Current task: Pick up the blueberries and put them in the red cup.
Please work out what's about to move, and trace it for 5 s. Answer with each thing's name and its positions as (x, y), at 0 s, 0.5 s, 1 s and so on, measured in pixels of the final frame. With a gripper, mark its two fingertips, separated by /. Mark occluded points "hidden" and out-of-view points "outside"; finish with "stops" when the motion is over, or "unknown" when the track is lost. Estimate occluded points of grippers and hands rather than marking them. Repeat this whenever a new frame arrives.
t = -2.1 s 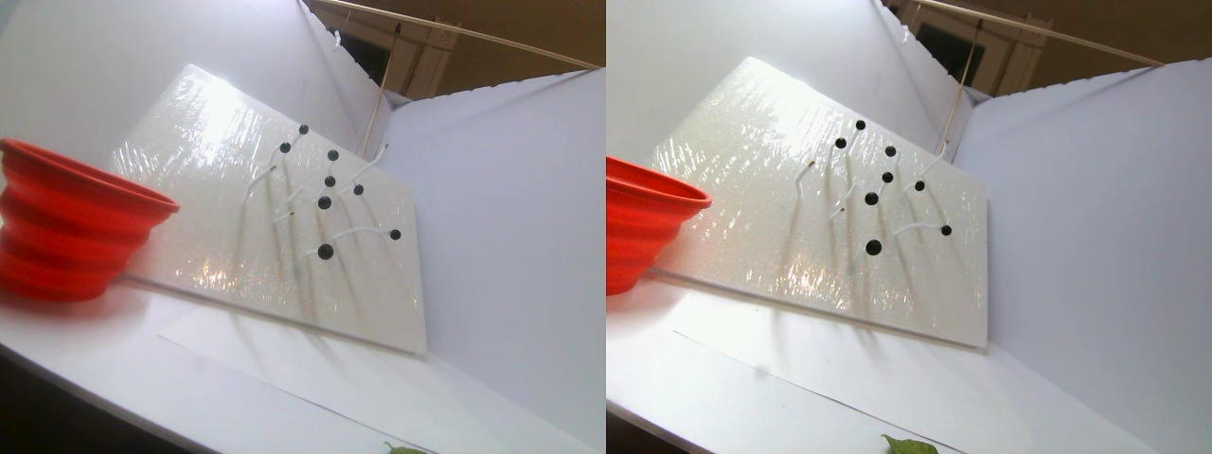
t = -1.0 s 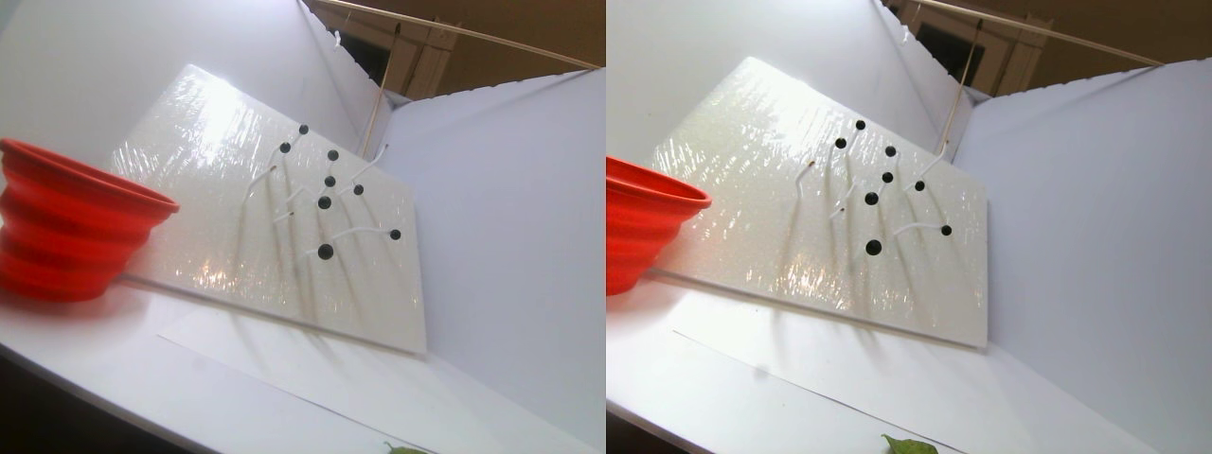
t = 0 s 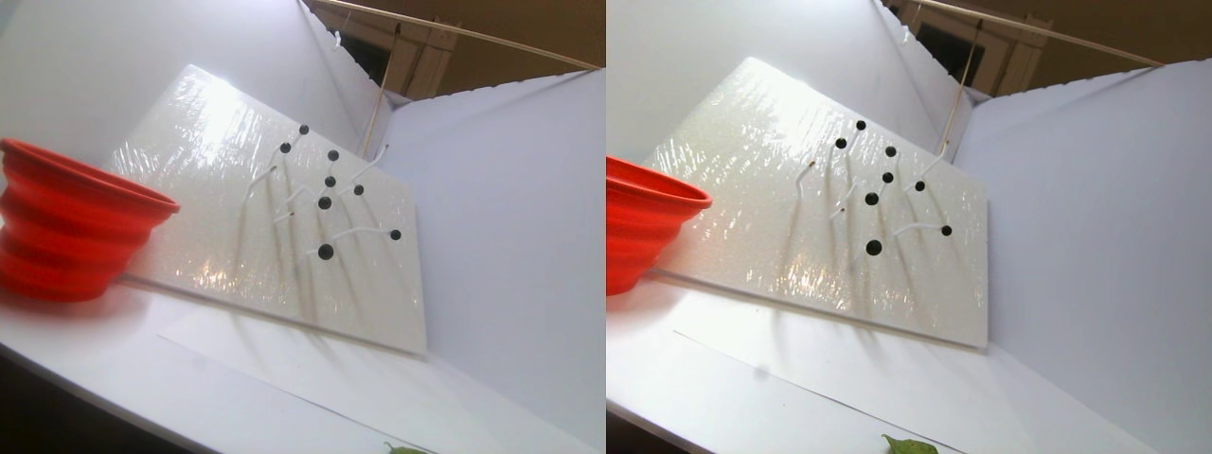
black gripper with red fingertips: outside outside outside outside (301, 15)/(337, 12) (306, 55)/(338, 54) (304, 70)/(335, 69) (307, 85)/(335, 85) (297, 100)/(324, 100) (292, 109)/(318, 109) (292, 113)/(318, 115)

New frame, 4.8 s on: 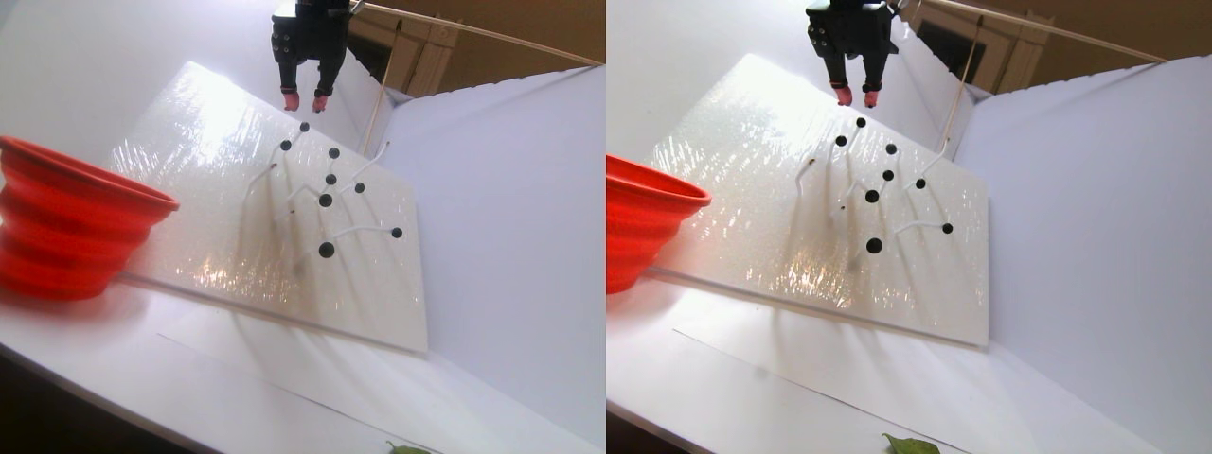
small dark blueberry: (303, 129) (303, 129) (303, 129) (303, 128) (304, 126) (305, 125) (304, 123) (303, 121) (301, 115) (299, 107) (291, 103)
black gripper with red fingertips: (292, 110)/(318, 112) (292, 117)/(318, 119) (293, 122)/(318, 124) (293, 126)/(317, 128) (290, 130)/(315, 132) (288, 134)/(312, 136) (289, 133)/(312, 134) (290, 131)/(311, 133) (289, 125)/(309, 127) (287, 118)/(308, 120) (279, 116)/(301, 116)

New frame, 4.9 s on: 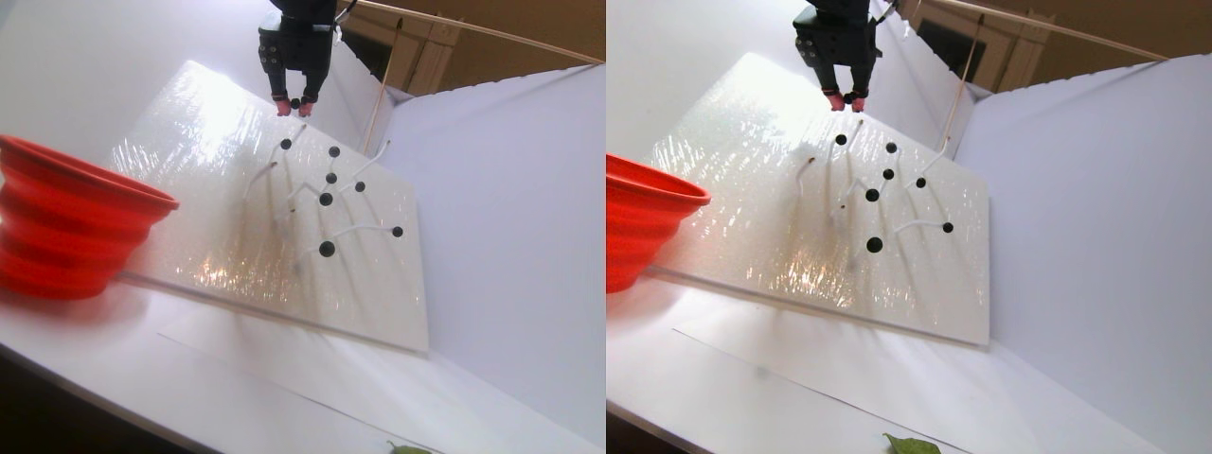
small dark blueberry: (295, 102) (274, 104) (252, 106) (229, 109) (194, 117) (161, 123) hidden hidden hidden hidden hidden
black gripper with red fingertips: (284, 115)/(305, 115) (261, 117)/(283, 118) (238, 119)/(262, 121) (213, 123)/(239, 125) (179, 131)/(205, 134) (148, 135)/(175, 141) (162, 129)/(191, 134) (175, 123)/(206, 127) (201, 113)/(233, 117) (233, 104)/(265, 107) (256, 117)/(288, 117)

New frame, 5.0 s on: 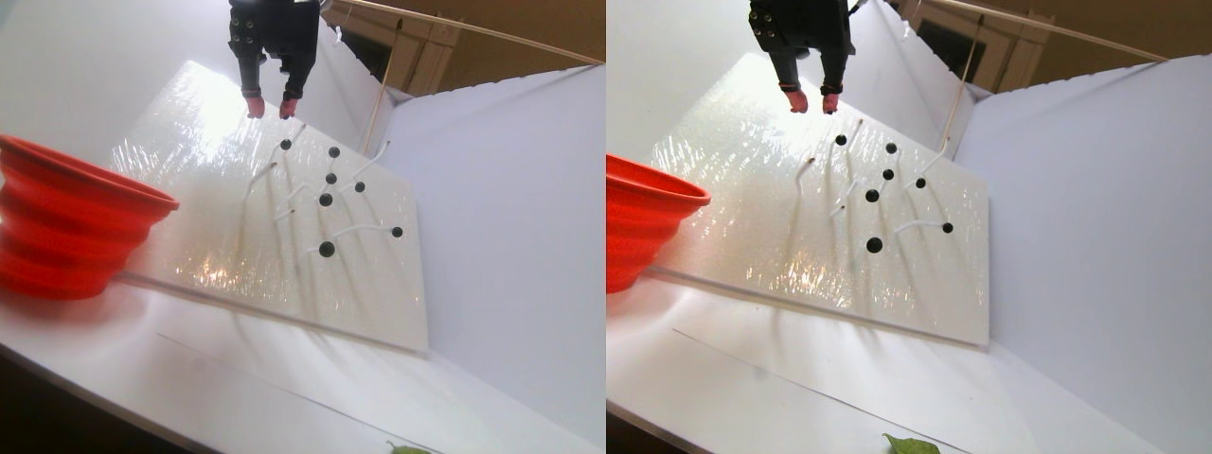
black gripper with red fingertips: (256, 117)/(288, 117) (267, 129)/(295, 127) (269, 136)/(295, 134) (271, 140)/(295, 136) (269, 142)/(295, 138) (269, 142)/(297, 138) (269, 149)/(295, 144) stops

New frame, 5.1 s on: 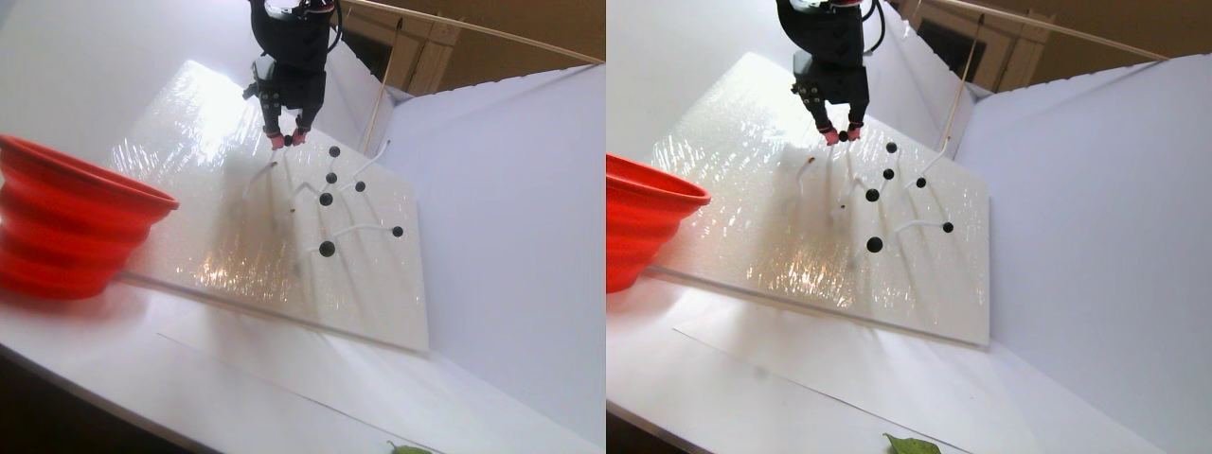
small dark blueberry: (288, 140) (288, 138) (286, 132) (270, 126) (248, 121) (218, 123) (183, 130) hidden hidden hidden hidden
black gripper with red fingertips: (278, 148)/(297, 144) (278, 146)/(297, 142) (276, 140)/(297, 136) (258, 132)/(281, 131) (235, 126)/(261, 126) (203, 128)/(231, 129) (166, 134)/(197, 137) (149, 130)/(185, 134) (146, 119)/(187, 125) (189, 115)/(227, 120) (229, 112)/(265, 115)

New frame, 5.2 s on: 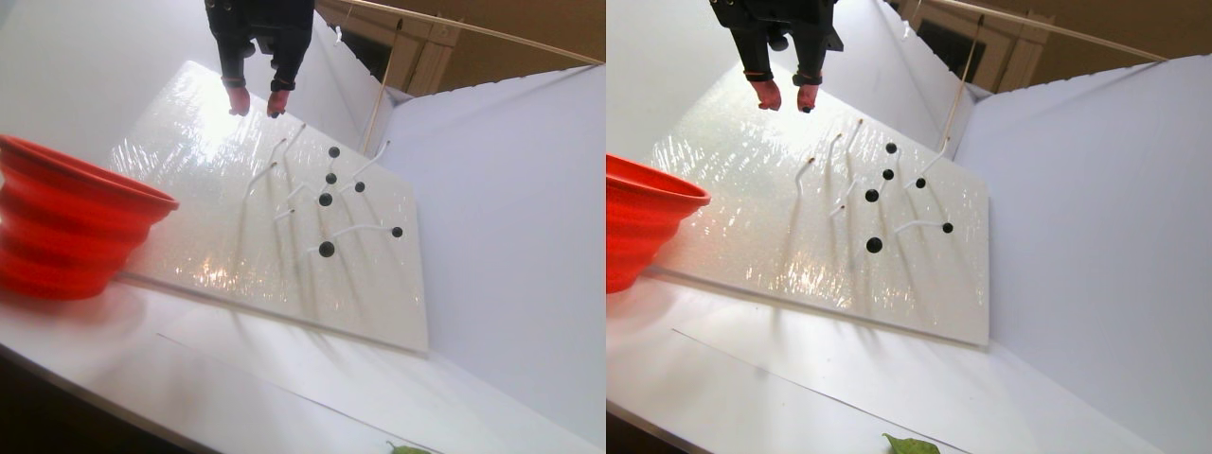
black gripper with red fingertips: (239, 113)/(275, 115) (267, 121)/(301, 121) (290, 145)/(324, 142) (312, 172)/(347, 168) (316, 180)/(352, 176) (318, 189)/(352, 184) (315, 192)/(348, 186) (312, 194)/(344, 188) (311, 200)/(343, 194) (312, 206)/(343, 200) (314, 210)/(343, 204)

